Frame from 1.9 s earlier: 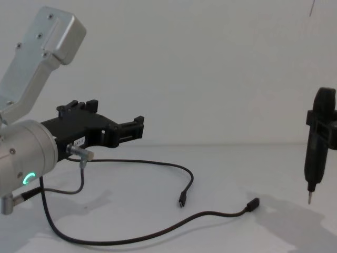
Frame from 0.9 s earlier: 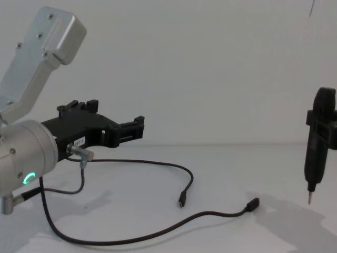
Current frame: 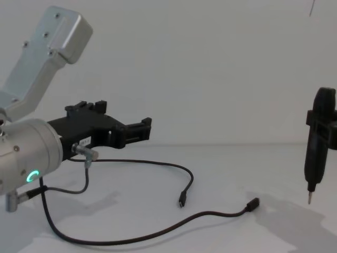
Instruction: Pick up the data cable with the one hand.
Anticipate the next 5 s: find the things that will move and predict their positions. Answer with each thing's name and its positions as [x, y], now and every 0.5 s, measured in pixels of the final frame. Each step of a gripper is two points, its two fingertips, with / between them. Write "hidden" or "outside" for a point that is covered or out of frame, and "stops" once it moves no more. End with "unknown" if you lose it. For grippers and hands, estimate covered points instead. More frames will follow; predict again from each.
black data cable: [138, 207] [138, 207] [138, 207] [138, 207] [138, 207] [138, 207] [138, 207] [143, 207] [147, 205] [153, 202] [158, 197]
black voltage tester pen: [319, 141] [319, 141] [319, 141] [319, 141] [319, 141] [319, 141] [319, 141] [319, 141] [319, 124] [321, 96] [323, 72]
left gripper: [148, 127]/[103, 107] [169, 135]/[127, 115] [196, 157]/[159, 133] [221, 206]/[191, 176] [220, 235]/[191, 205] [222, 243]/[194, 214] [219, 235]/[200, 216] [210, 227]/[204, 219] [212, 221]/[209, 214] [219, 212]/[214, 206] [221, 197]/[217, 191]
right gripper: [310, 118]/[329, 117] [310, 118]/[329, 117] [310, 118]/[329, 117] [310, 118]/[329, 117] [310, 118]/[329, 117] [310, 118]/[329, 117] [310, 118]/[329, 117] [310, 118]/[329, 117] [311, 101]/[330, 101] [314, 72]/[332, 74] [318, 45]/[335, 48]

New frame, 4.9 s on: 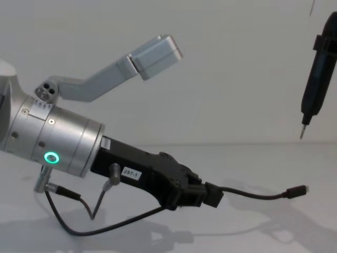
black voltage tester pen: [321, 70] [328, 80] [330, 95] [330, 104] [329, 110] [327, 112] [326, 112] [327, 113] [327, 114] [325, 116] [323, 114]
left gripper: [221, 198]/[217, 192] [222, 192]/[218, 186] stops
right gripper: [317, 43]/[334, 46] [323, 50]/[336, 53] [324, 64]/[336, 66] [324, 74]/[336, 76] [321, 81]/[336, 83] [318, 83]/[336, 85] [317, 83]/[336, 85] [318, 84]/[336, 87] [318, 86]/[336, 88] [316, 87]/[335, 90] [314, 86]/[333, 88]

